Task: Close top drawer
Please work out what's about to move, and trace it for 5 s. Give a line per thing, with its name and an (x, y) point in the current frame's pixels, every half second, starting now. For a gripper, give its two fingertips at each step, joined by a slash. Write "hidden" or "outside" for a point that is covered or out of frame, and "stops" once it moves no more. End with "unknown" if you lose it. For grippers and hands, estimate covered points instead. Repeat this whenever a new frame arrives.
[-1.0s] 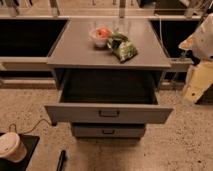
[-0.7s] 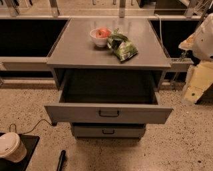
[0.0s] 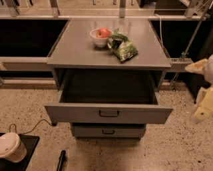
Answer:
grey top drawer with black handle: (109, 96) (109, 96) (109, 96) (109, 96) (109, 96) (109, 94) (109, 88) (109, 82) (109, 79) stops
robot gripper with cream fingers: (186, 68)/(193, 121) (181, 90)/(192, 136) (173, 105)/(188, 145) (162, 112)/(179, 147) (159, 114)/(176, 146) (155, 111)/(172, 141) (141, 102)/(158, 126) (127, 93)/(138, 115) (123, 90)/(131, 112) (126, 89)/(128, 110) (130, 88)/(126, 107)

